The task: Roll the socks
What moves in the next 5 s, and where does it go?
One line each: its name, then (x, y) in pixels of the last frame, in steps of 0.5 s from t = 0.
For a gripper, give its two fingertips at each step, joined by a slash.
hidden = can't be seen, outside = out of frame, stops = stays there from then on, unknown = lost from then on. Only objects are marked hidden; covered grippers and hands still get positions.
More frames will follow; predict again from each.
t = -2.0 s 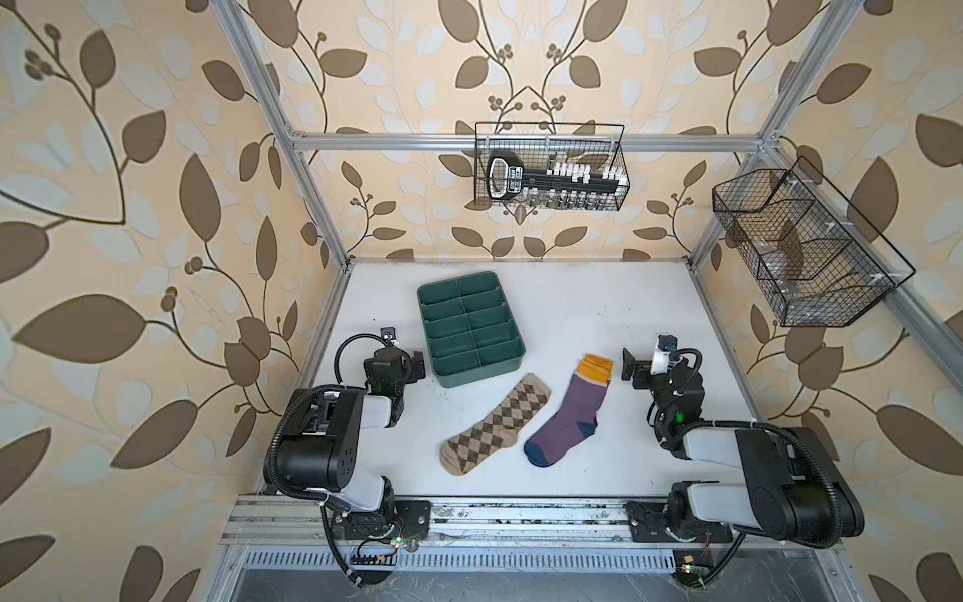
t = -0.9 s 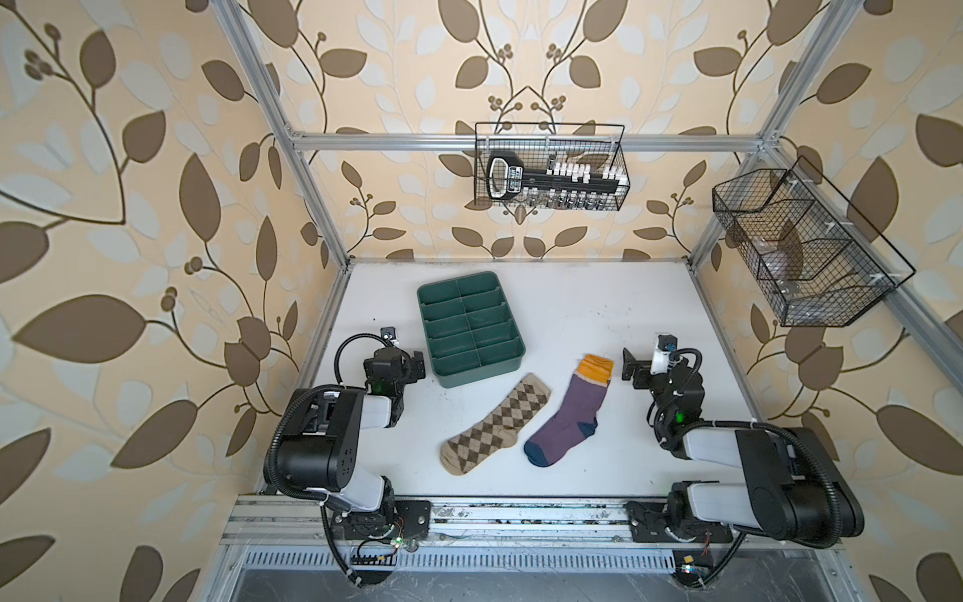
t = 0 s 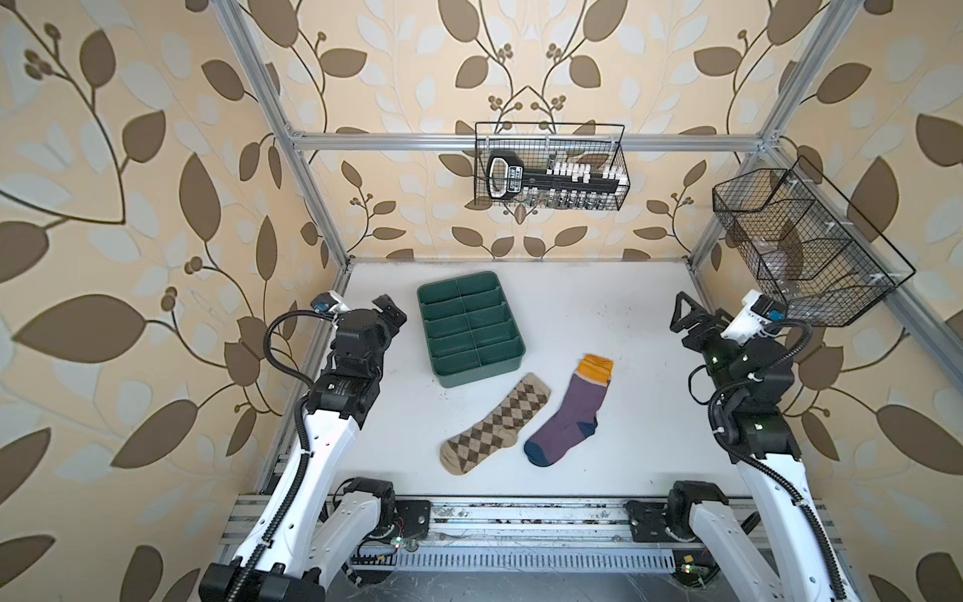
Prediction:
green divided tray: (469, 328) (469, 328) (469, 328) (469, 328) (463, 328) (451, 327) (443, 326) stops
purple sock with orange cuff: (572, 412) (572, 412) (572, 412) (572, 412) (572, 412) (572, 412) (572, 412) (572, 412) (577, 404) (598, 399) (615, 400)
robot's left gripper: (358, 327)/(389, 299) (410, 365)/(447, 353) (400, 369)/(442, 364) (397, 369)/(440, 365) (398, 371)/(441, 368) (392, 372)/(435, 365) (400, 375)/(443, 371) (424, 377)/(464, 379) stops
robot's right gripper: (680, 295)/(714, 312) (568, 312)/(602, 312) (515, 330)/(541, 320) (513, 324)/(521, 322) (508, 325)/(509, 325) (482, 324)/(490, 324) (488, 312)/(517, 310) (559, 379)/(593, 377) (562, 381)/(592, 386) (583, 367)/(612, 380) (639, 376)/(675, 395)

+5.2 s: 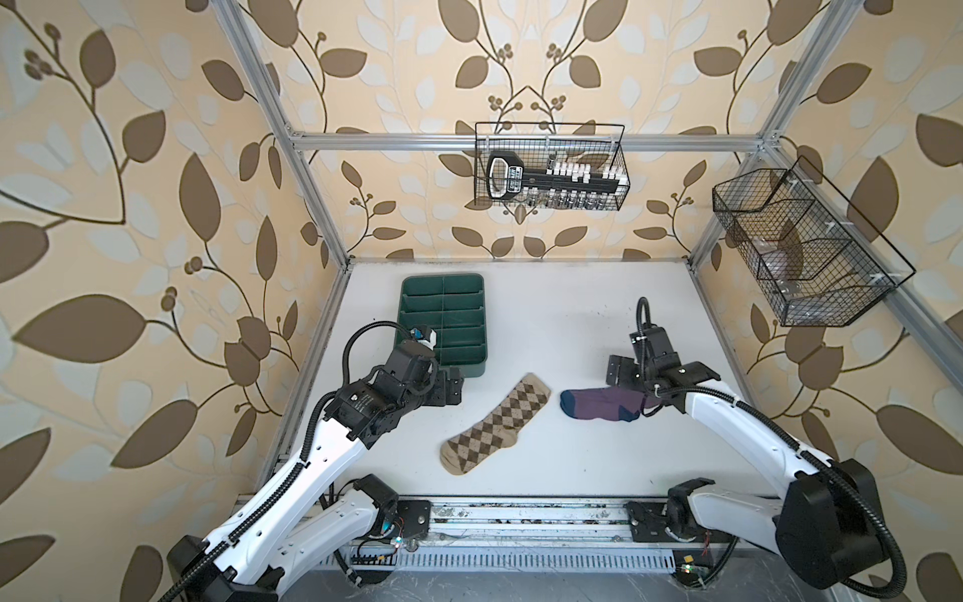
purple sock with orange cuff: (617, 402) (617, 401) (616, 386) (612, 363) (606, 358) (606, 358) (600, 361) (583, 369) (567, 373) stops
robot's left gripper: (421, 377)/(461, 378) (461, 392)/(495, 401) (464, 394)/(498, 405) (458, 392)/(494, 403) (456, 391)/(492, 402) (456, 392)/(492, 403) (456, 392)/(492, 403) (453, 392)/(490, 403) (450, 384)/(487, 394) (418, 378)/(461, 385) (388, 375)/(434, 376)
robot's right gripper: (608, 370)/(647, 377) (570, 402)/(605, 402) (570, 387)/(592, 392) (551, 327)/(579, 339) (620, 355)/(651, 371) (642, 360)/(674, 373) (640, 374)/(653, 380) (603, 398)/(610, 401) (561, 384)/(594, 396) (495, 424)/(528, 419) (472, 447)/(499, 423)

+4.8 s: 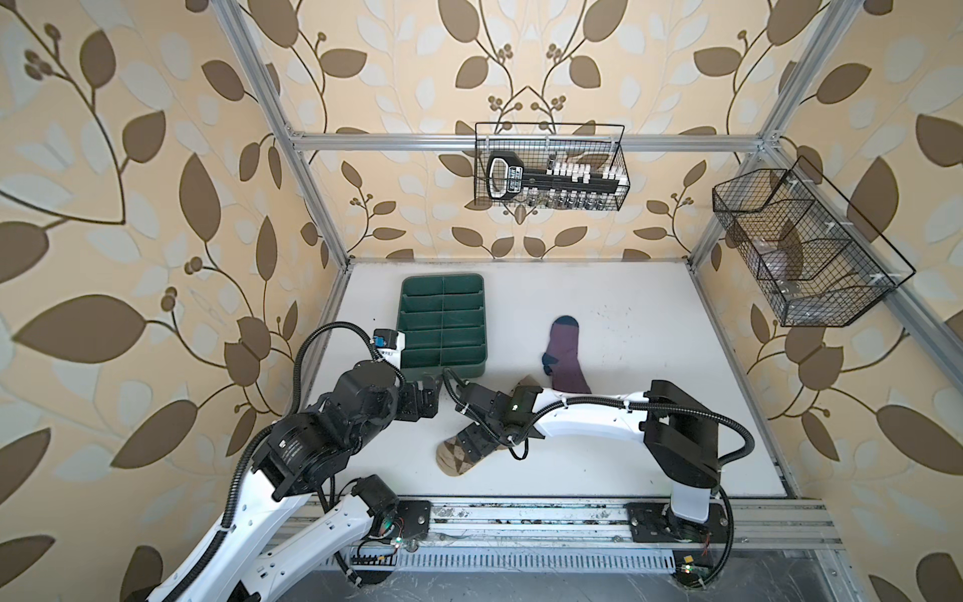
brown argyle sock: (491, 427) (479, 424) (444, 397) stops
robot's left gripper: (395, 375)/(440, 378) (382, 373)/(428, 373) (376, 370)/(423, 369) (419, 374)/(461, 381) (464, 384)/(495, 389) (464, 382)/(496, 386) (456, 363)/(490, 380) (463, 376)/(488, 408) (474, 380)/(496, 411) (482, 376)/(500, 412) (522, 427)/(518, 454)
robot's right gripper: (465, 446)/(493, 424) (458, 442)/(485, 418) (415, 409)/(446, 396) (496, 363)/(531, 356) (585, 393)/(618, 398) (557, 407)/(579, 407) (550, 382)/(583, 370) (560, 438)/(561, 408) (551, 428)/(550, 410) (547, 426)/(547, 425) (542, 432)/(542, 431)

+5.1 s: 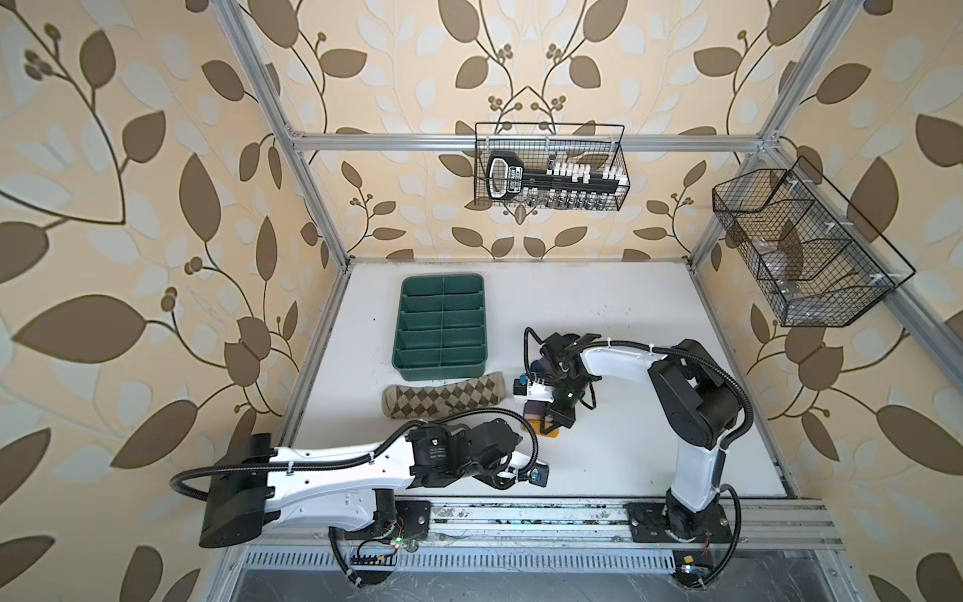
robot's left gripper: (519, 438)/(514, 460) (529, 424)/(527, 441) (536, 419)/(536, 434) (539, 428)/(539, 429) (535, 430)/(535, 432) (544, 427)/(545, 428) (547, 427)/(547, 428) (547, 427)/(547, 428) (536, 408)/(543, 420) (478, 318)/(498, 339) (514, 428)/(505, 453)
robot's right gripper: (542, 432)/(542, 431) (543, 434)/(543, 433) (543, 435)/(543, 434) (550, 426)/(550, 423) (602, 338)/(604, 336) (593, 370)/(602, 354) (565, 436)/(561, 420) (558, 428)/(556, 417) (555, 428)/(555, 426) (543, 436)/(543, 435) (536, 438)/(536, 437)

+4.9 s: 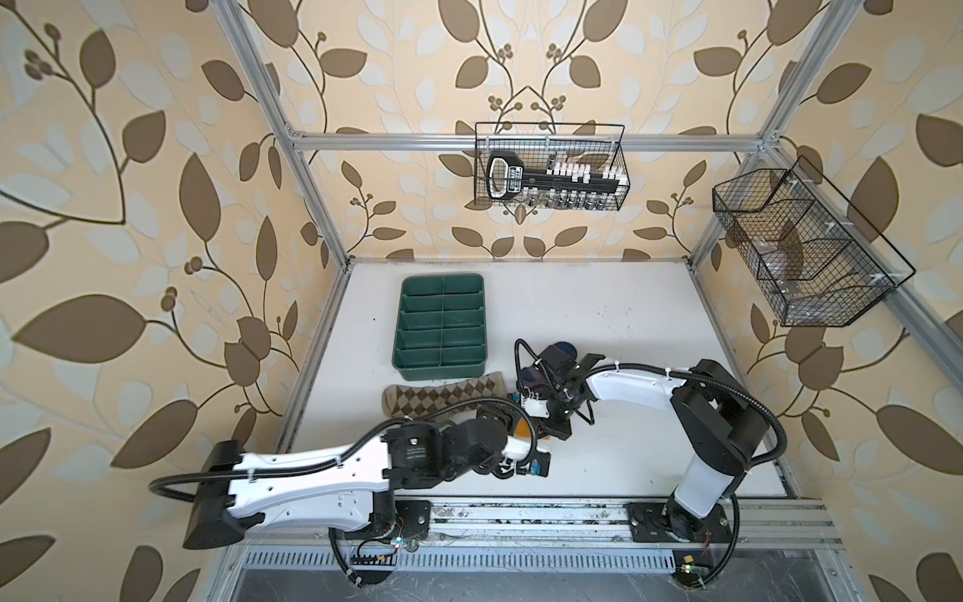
purple sock with orange cuff: (542, 388) (542, 388) (542, 388) (544, 389) (546, 389) (548, 391) (548, 394) (548, 394) (546, 397) (542, 405) (540, 408)
robot's left gripper: (520, 411)/(515, 439) (523, 427)/(517, 450) (522, 423)/(521, 438) (529, 434)/(529, 436) (536, 435)/(536, 437) (541, 439)/(541, 441) (542, 446)/(542, 447) (542, 446)/(543, 448) (533, 432)/(537, 443) (468, 348)/(484, 365) (482, 399)/(486, 427)
robot's right gripper: (537, 438)/(537, 436) (535, 440)/(535, 439) (535, 441)/(535, 440) (548, 434)/(548, 426) (590, 362)/(597, 352) (594, 390)/(602, 370) (568, 459)/(563, 442) (561, 440)/(559, 429) (559, 444)/(558, 442) (562, 453)/(561, 452) (549, 456)/(549, 454)

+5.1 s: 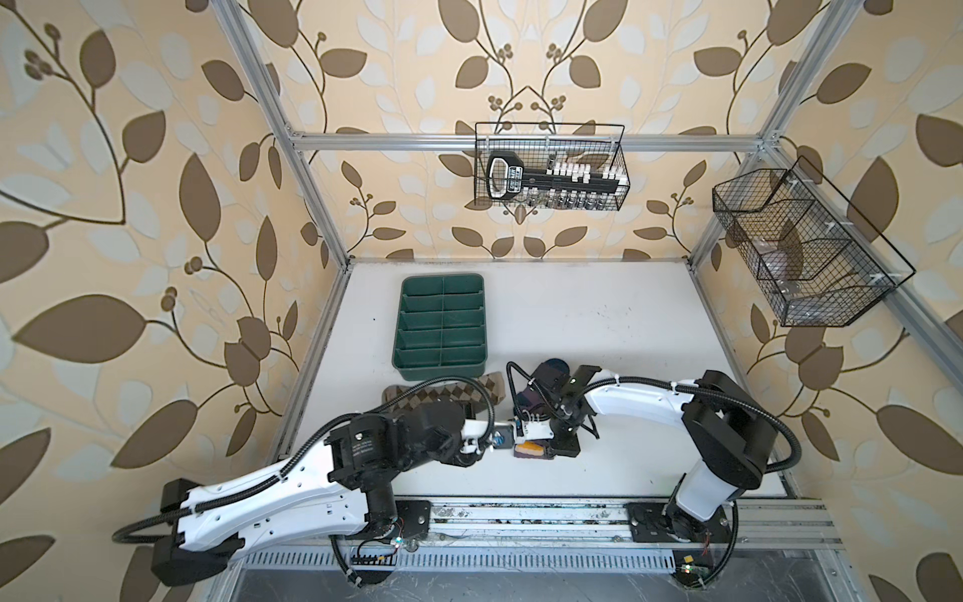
purple sock with orange cuff: (540, 408) (539, 408) (539, 406) (543, 397) (548, 388) (548, 388) (547, 388) (546, 388) stops
robot's left gripper: (488, 408)/(490, 436) (516, 442)/(509, 469) (530, 437)/(528, 456) (531, 438)/(531, 440) (545, 428)/(546, 429) (549, 430)/(549, 431) (548, 429)/(549, 431) (537, 413)/(541, 420) (479, 334)/(491, 345) (502, 379)/(510, 404) (518, 410)/(519, 433)
robot's right gripper: (547, 455)/(547, 454) (545, 455)/(545, 454) (543, 454)/(543, 453) (550, 436)/(551, 421) (612, 343)/(637, 325) (571, 446)/(569, 421) (556, 433)/(554, 416) (552, 424)/(551, 422) (545, 425)/(545, 423) stops

